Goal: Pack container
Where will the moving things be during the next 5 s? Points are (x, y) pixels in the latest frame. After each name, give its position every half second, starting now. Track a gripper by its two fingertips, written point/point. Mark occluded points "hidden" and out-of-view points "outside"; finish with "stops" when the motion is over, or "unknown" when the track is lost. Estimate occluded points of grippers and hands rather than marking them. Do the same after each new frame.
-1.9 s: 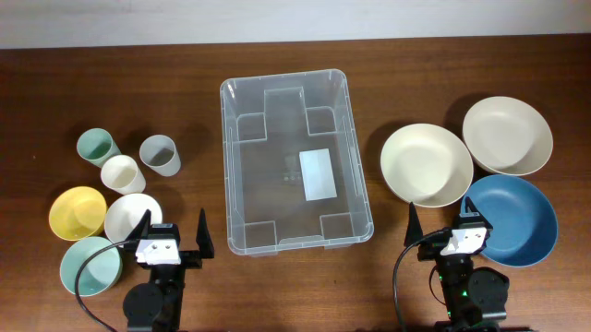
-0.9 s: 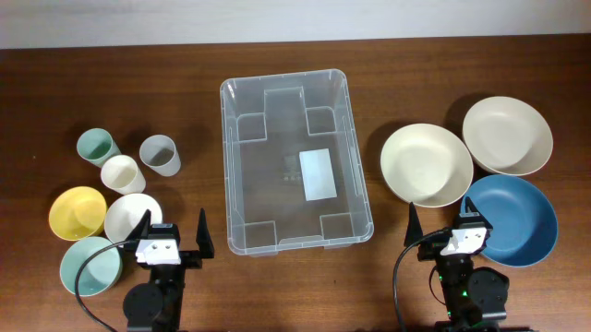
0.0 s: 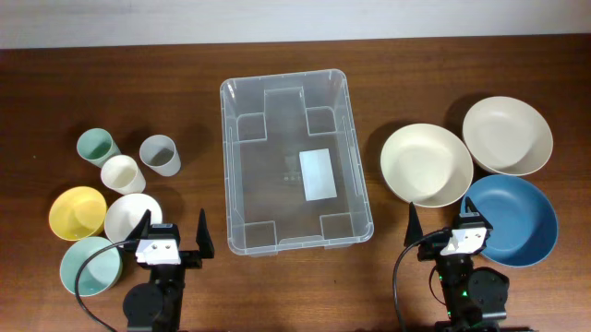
beige large bowl: (507, 136) (507, 136) (507, 136) (507, 136) (507, 136) (507, 136) (507, 136) (506, 132) (504, 85) (377, 70) (281, 124)
robot's left gripper: (150, 211)/(201, 210) (146, 210)/(199, 209) (130, 181)/(187, 179) (145, 170)/(200, 172) (145, 167)/(200, 170) (145, 165)/(200, 168) (144, 161)/(200, 164) stops
robot's right gripper: (412, 204)/(462, 200) (415, 206)/(461, 207) (430, 170)/(481, 177) (451, 150)/(498, 171) (559, 107)/(589, 143) (541, 147)/(562, 182) (524, 148)/(540, 171) (530, 158)/(530, 158) (530, 139)/(530, 139) (396, 78)/(396, 78) (323, 112)/(323, 112)

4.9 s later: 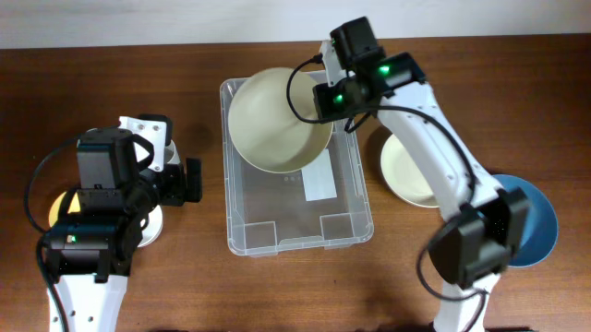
beige large bowl: (280, 120) (285, 141) (287, 148) stops
cream large bowl: (427, 165) (427, 165) (427, 165) (427, 165) (427, 165) (427, 165) (424, 166) (420, 155) (418, 144) (410, 104) (344, 86)
robot's left gripper: (144, 159)/(199, 163) (144, 159)/(199, 163) (72, 183)/(129, 162) stops
robot's right gripper: (323, 108)/(323, 108) (316, 110)/(323, 108) (404, 79)/(423, 81) (493, 123)/(528, 141) (450, 145)/(483, 155) (440, 149)/(466, 155) (448, 150)/(458, 153) (449, 159)/(456, 161) (450, 158)/(450, 158) (475, 111)/(475, 111) (376, 81)/(376, 81)

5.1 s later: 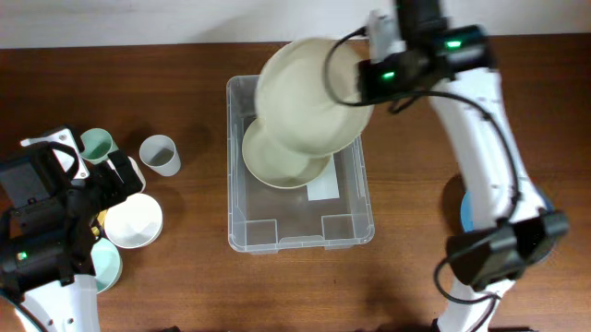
cream large bowl: (314, 97) (292, 115) (285, 145) stops
blue large bowl: (509, 220) (509, 220) (509, 220) (509, 220) (509, 220) (509, 220) (509, 220) (505, 214) (501, 206) (428, 98) (297, 118)
robot's right gripper: (354, 90)/(354, 90) (332, 104)/(332, 104) (323, 106)/(340, 101) (458, 80)/(485, 92) (584, 166)/outside (528, 227)/(541, 275) (507, 230)/(518, 274) (510, 248)/(512, 258) (507, 249)/(507, 249) (459, 125)/(459, 125) (346, 116)/(346, 116)

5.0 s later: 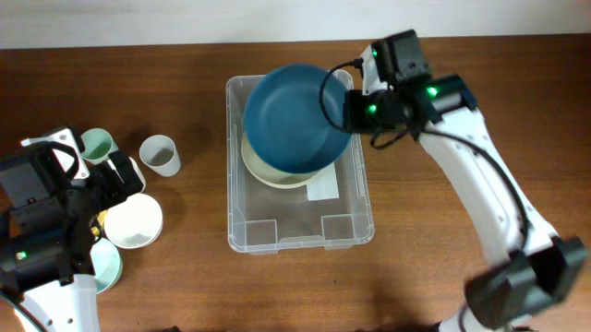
blue large bowl: (297, 118) (295, 119) (285, 145) stops
grey cup: (161, 155) (161, 155) (161, 155) (161, 155) (161, 155) (161, 155) (161, 155) (164, 138) (168, 117) (170, 104) hidden
robot's left gripper: (75, 184)/(128, 161) (75, 184)/(128, 161) (76, 185)/(129, 162) (76, 185)/(129, 162) (116, 158)/(168, 145) (136, 128)/(184, 119) (161, 147)/(204, 141) (181, 153)/(194, 151) (186, 148)/(187, 148) (243, 113)/(244, 113) (309, 154)/(310, 154)
robot's right gripper: (346, 116)/(346, 116) (338, 114)/(338, 114) (321, 120)/(341, 118) (423, 87)/(453, 95) (494, 124)/(527, 140) (466, 195)/(513, 219) (459, 199)/(505, 221) (459, 198)/(505, 219) stops

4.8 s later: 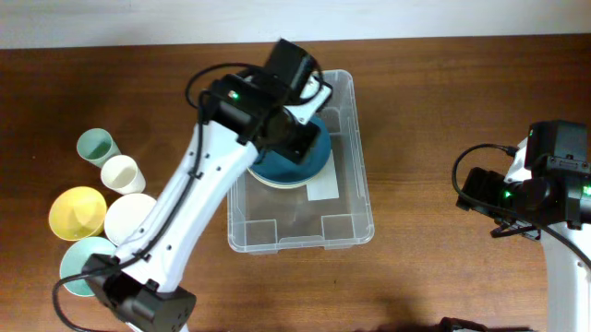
cream cup: (123, 174) (123, 174) (123, 174) (123, 174) (123, 174) (123, 174) hidden (123, 174) (125, 174) (142, 158) (168, 117)
robot's left gripper: (300, 142)/(301, 143) (333, 179)/(333, 179) (337, 203)/(338, 203) (338, 208)/(339, 208) (327, 211)/(355, 209) (306, 163)/(342, 165) (124, 140)/(159, 119) (110, 170)/(140, 151) (133, 173)/(150, 165) (156, 159)/(158, 158) (240, 122)/(240, 122)

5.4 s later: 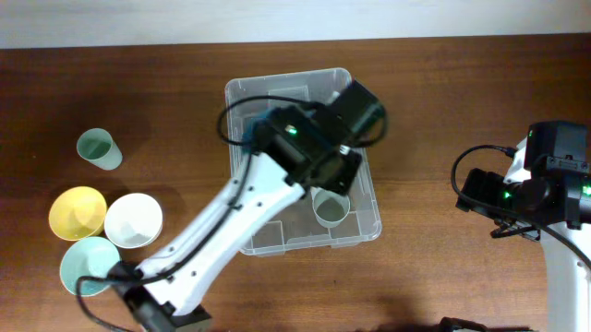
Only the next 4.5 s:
green cup: (99, 148) (99, 148) (99, 148) (99, 148) (99, 148) (102, 150) (104, 145) (184, 121) hidden hidden
robot's left gripper: (329, 171)/(329, 171) (347, 199)/(348, 200) (308, 179)/(343, 195) (120, 110)/(165, 95) (91, 141)/(128, 122) (119, 146)/(125, 143) (121, 146)/(122, 146) (181, 93)/(181, 93) (298, 128)/(298, 128) (299, 129)/(299, 129)

